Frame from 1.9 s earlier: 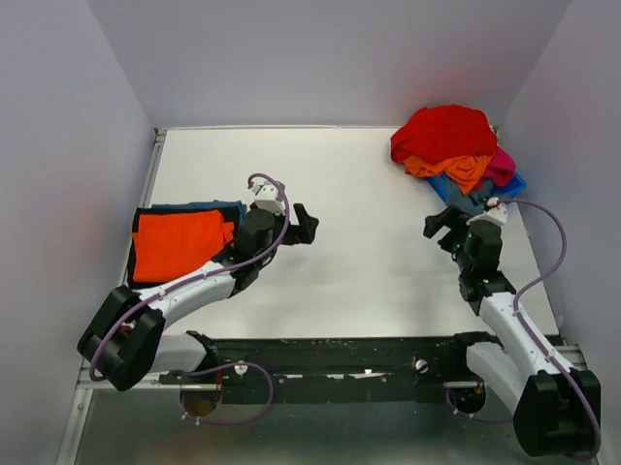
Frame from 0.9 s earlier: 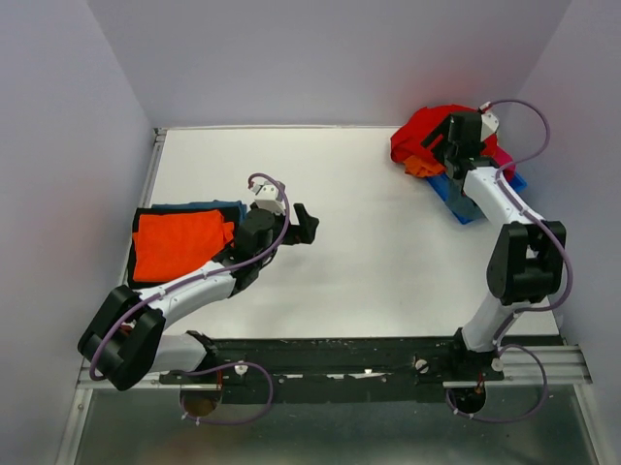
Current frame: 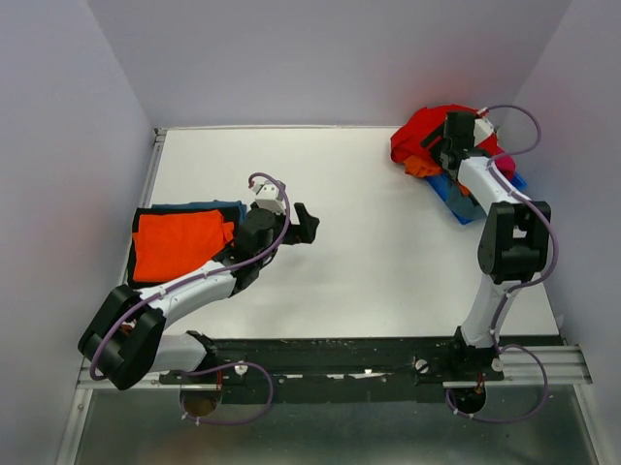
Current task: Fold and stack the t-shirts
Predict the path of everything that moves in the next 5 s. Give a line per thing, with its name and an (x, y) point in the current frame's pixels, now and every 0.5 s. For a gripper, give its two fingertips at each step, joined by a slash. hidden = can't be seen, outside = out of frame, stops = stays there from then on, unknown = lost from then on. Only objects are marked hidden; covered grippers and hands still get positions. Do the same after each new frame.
red t-shirt: (443, 135) (443, 135) (443, 135) (443, 135) (443, 135) (443, 135) (442, 133) (411, 121) (395, 241) stops
robot's left gripper: (290, 217)/(317, 219) (290, 216)/(317, 218) (290, 216)/(317, 218) (290, 216)/(317, 218) (290, 216)/(317, 218) (291, 216)/(318, 219) (291, 216)/(317, 219) (287, 217)/(315, 219) (285, 216)/(313, 218) (307, 239)/(333, 241) (318, 266)/(337, 267)
robot's right gripper: (427, 145)/(444, 163) (430, 140)/(446, 158) (427, 149)/(437, 161) (427, 148)/(438, 158) (428, 141)/(439, 152) (428, 143)/(434, 148) (427, 138)/(427, 138) (424, 78)/(424, 78) (444, 213)/(444, 213) (441, 251)/(441, 251) (440, 252)/(440, 252)

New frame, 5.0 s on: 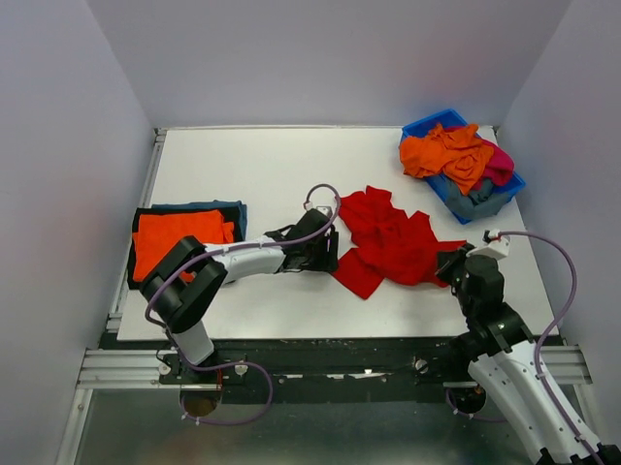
red t-shirt: (394, 242) (394, 242) (391, 236) (396, 236) (398, 238) (402, 243) (403, 251) (404, 253) (407, 254) (411, 252) (449, 245)
robot's left gripper: (318, 266)/(338, 267) (343, 268)/(343, 268) (341, 224)/(341, 224) (363, 217)/(363, 217) (366, 192)/(366, 192) (386, 176)/(386, 176) (397, 194)/(397, 194) (398, 196)/(398, 196) (400, 204)/(400, 204) (382, 195)/(402, 212) (362, 190)/(388, 204)
robot's right gripper: (440, 252)/(440, 252) (440, 252)/(440, 252) (413, 242)/(439, 248) (390, 237)/(408, 231) (424, 236)/(439, 237) (445, 228)/(473, 235) (408, 237)/(429, 233) (395, 222)/(411, 215) (395, 211)/(405, 207) (414, 203)/(414, 203) (518, 199)/(518, 199)

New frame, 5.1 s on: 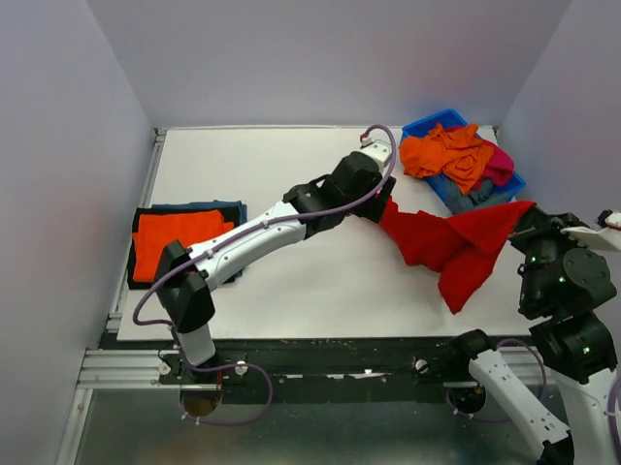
red t-shirt: (458, 243) (452, 249) (451, 251) (452, 252) (448, 247) (444, 241) (442, 240) (442, 240) (432, 232) (392, 187) (369, 155)
robot's left gripper: (358, 192)/(382, 203) (342, 203)/(362, 204) (341, 235)/(358, 233) (363, 236)/(363, 236) (404, 161)/(404, 161) (365, 206)/(389, 204) (344, 193)/(359, 189) (349, 198)/(359, 195) (347, 193)/(347, 193) (256, 123)/(256, 123) (207, 75)/(207, 75)
robot's right gripper: (529, 202)/(529, 202) (538, 220)/(538, 220) (534, 221)/(534, 221) (533, 221)/(533, 221) (530, 222)/(530, 222) (533, 222)/(533, 222) (531, 221)/(531, 221) (529, 220)/(529, 220) (508, 219)/(508, 219) (477, 166)/(477, 166) (516, 77)/(516, 77)

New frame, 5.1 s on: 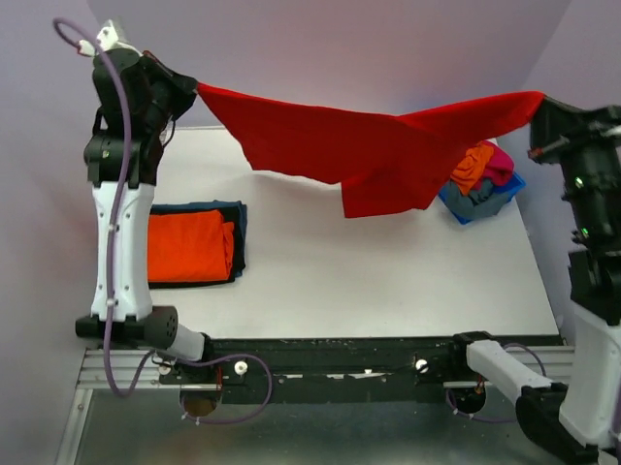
red t-shirt: (365, 148) (367, 186) (326, 175) (342, 107) (340, 175) (335, 199) (336, 195) (335, 190) stops
robot's left gripper: (191, 79)/(191, 79) (152, 53)/(152, 53) (195, 52)/(195, 52) (200, 80)/(200, 80) (229, 196)/(229, 196) (226, 220)/(226, 220) (230, 197)/(230, 197) (233, 195)/(233, 195) (233, 196)/(233, 196) (226, 205)/(236, 192) (236, 188)/(248, 175)
robot's right gripper: (538, 93)/(538, 93) (588, 81)/(588, 81) (483, 32)/(483, 32) (485, 73)/(485, 73) (447, 219)/(447, 219) (441, 238)/(441, 238) (433, 206)/(433, 206) (427, 180)/(427, 180) (421, 170)/(421, 170) (421, 167)/(429, 173) (421, 175)/(421, 175)

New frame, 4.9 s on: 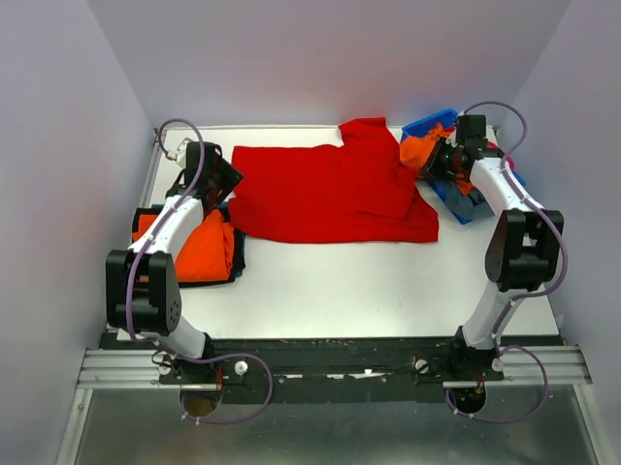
red t-shirt: (335, 189) (335, 189) (335, 189) (335, 189) (335, 189) (335, 189) (335, 189) (335, 189) (342, 191) (349, 194) (353, 196)
blue plastic bin: (463, 167) (474, 165) (491, 162) stops
crumpled orange t-shirt: (448, 156) (458, 154) (475, 150) (480, 148) stops
crumpled magenta t-shirt: (493, 164) (503, 164) (518, 165) stops
crumpled grey-blue t-shirt: (475, 198) (480, 196) (488, 195) stops
robot's left gripper: (229, 189)/(241, 175) (237, 203)/(250, 190) (236, 216)/(249, 203) (228, 223)/(247, 204) (220, 241)/(236, 220) (221, 237)/(237, 217) (228, 236)/(244, 217) (222, 233)/(241, 216) (221, 234)/(240, 216) (238, 234)/(259, 218) (253, 256)/(266, 241)
robot's right gripper: (420, 174)/(425, 177) (428, 164)/(428, 164) (457, 159)/(458, 159) (451, 166)/(456, 170) (443, 218)/(449, 222) (434, 248)/(440, 254) (430, 250)/(435, 256) (430, 238)/(433, 243) (442, 236)/(442, 236) (463, 238)/(463, 238) (462, 243)/(462, 243)

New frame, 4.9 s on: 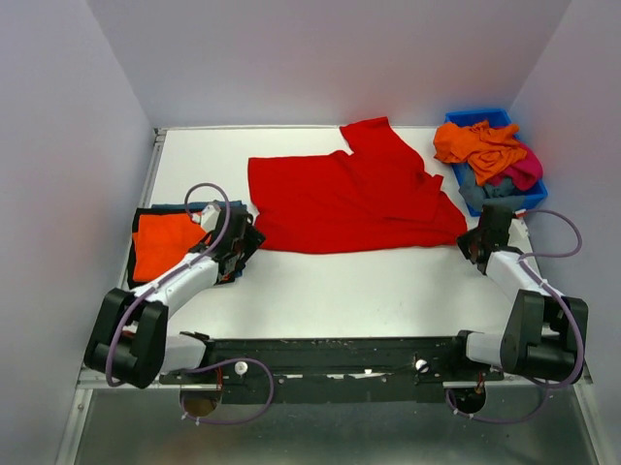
red t-shirt: (353, 196) (353, 196) (352, 196) (350, 200) (350, 186) (357, 215) (357, 228) stops
robot's left gripper: (249, 251)/(262, 236) (259, 251)/(268, 237) (257, 239)/(257, 239) (245, 242)/(245, 242) (239, 210)/(239, 210) (245, 268)/(245, 268) (235, 278)/(249, 262) (227, 226)/(251, 209) (239, 191)/(254, 180) (241, 182)/(253, 173) (253, 176)/(261, 169)
robot's right gripper: (462, 243)/(462, 243) (462, 243)/(462, 243) (463, 240)/(463, 240) (463, 247)/(463, 247) (469, 183)/(469, 183) (472, 280)/(472, 280) (475, 269)/(483, 287) (465, 217)/(475, 227) (428, 167)/(438, 172) (412, 145)/(422, 148) (404, 138)/(420, 145)

